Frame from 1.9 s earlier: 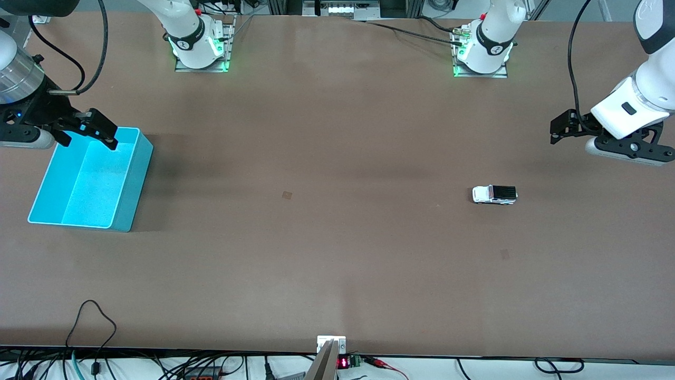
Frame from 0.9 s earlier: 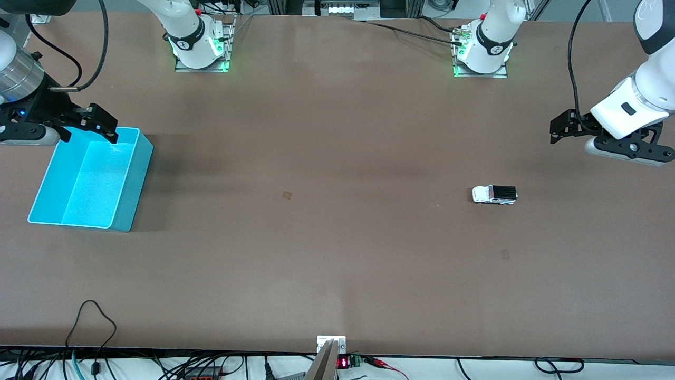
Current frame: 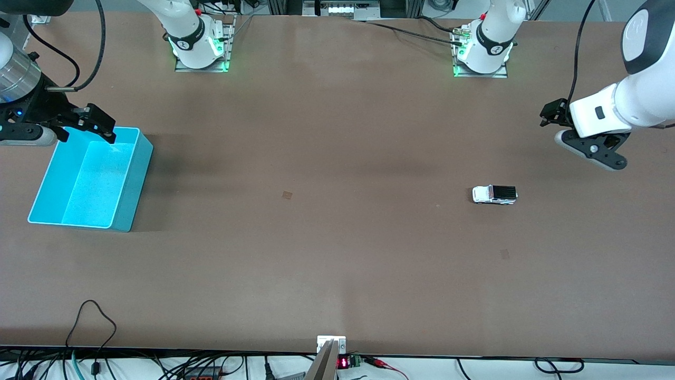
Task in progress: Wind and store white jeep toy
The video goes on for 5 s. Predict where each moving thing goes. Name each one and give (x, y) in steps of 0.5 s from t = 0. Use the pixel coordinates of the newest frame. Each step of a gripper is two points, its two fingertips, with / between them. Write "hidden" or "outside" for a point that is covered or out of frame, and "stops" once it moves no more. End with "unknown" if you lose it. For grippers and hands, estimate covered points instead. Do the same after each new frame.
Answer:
white toy jeep: (495, 194) (495, 194) (495, 194) (495, 194) (495, 194) (495, 194) (497, 194) (516, 194) (542, 194) (539, 193) (523, 191)
robot's left gripper: (544, 123)/(578, 140) (543, 127)/(565, 156) (536, 140)/(549, 171) (515, 164)/(523, 194) (504, 175)/(508, 202) (502, 181)/(504, 205) (501, 187)/(502, 201) (523, 187)/(523, 201) (557, 187)/(558, 201) (553, 178)/(552, 203) (557, 173)/(555, 201)

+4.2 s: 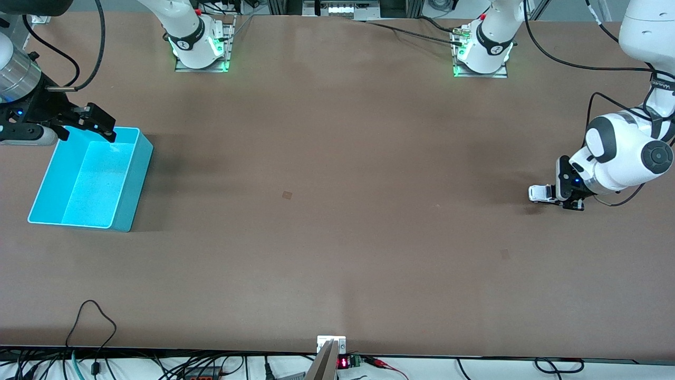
white toy jeep: (551, 194) (534, 193) (518, 191) (486, 188) (432, 183) (379, 178) (328, 174) (278, 169) (246, 167) (240, 166) (234, 166)
robot's left gripper: (557, 187)/(557, 201) (554, 177)/(553, 203) (556, 169)/(556, 198) (541, 159)/(545, 189) (543, 146)/(559, 175) (539, 153)/(577, 165) (565, 160)/(606, 161) (566, 140)/(607, 144) (563, 136)/(604, 140) (565, 131)/(607, 135) (566, 131)/(608, 135)
robot's right gripper: (69, 137)/(112, 139) (70, 136)/(112, 138) (70, 136)/(112, 138) (70, 136)/(112, 137) (70, 136)/(112, 137) (69, 136)/(112, 137) (69, 136)/(111, 138) (84, 142)/(125, 141) (123, 157)/(156, 138) (168, 180)/(184, 152) (200, 181)/(211, 154)

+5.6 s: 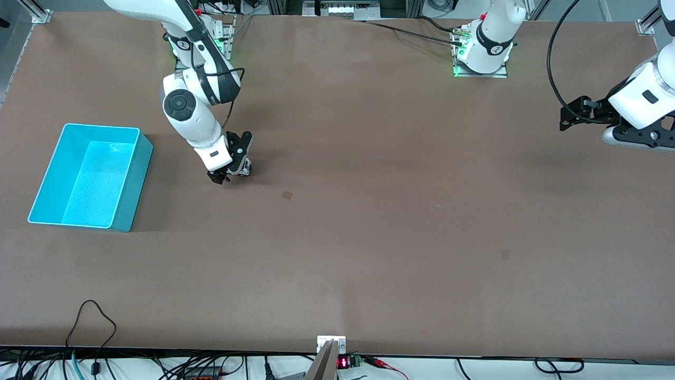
white toy jeep: (231, 166) (231, 166) (231, 166) (222, 171) (212, 176) (170, 176) (128, 175) (107, 173) stops
robot's right gripper: (227, 179)/(237, 155) (234, 174)/(245, 151) (234, 173)/(246, 151) (238, 171)/(244, 158) (212, 184)/(221, 172) (162, 184)/(175, 173) (114, 184)/(131, 178) (87, 177)/(105, 177) (80, 174)/(96, 176) (94, 176)/(109, 178) (101, 174)/(115, 176)

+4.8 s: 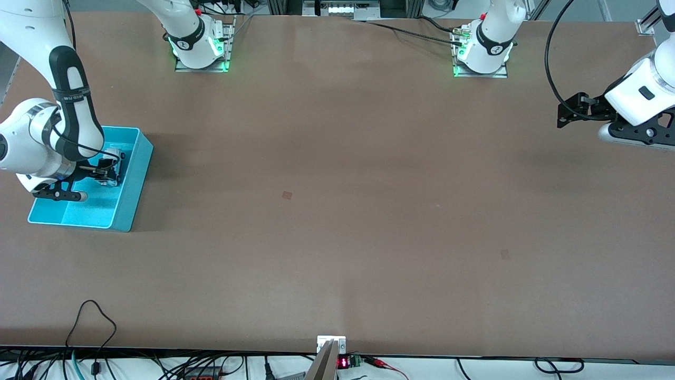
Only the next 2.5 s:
robot's right gripper: (99, 175)/(114, 176) (98, 176)/(116, 178) (78, 189)/(109, 189) (79, 189)/(112, 184) (77, 181)/(112, 176) (74, 141)/(114, 137)

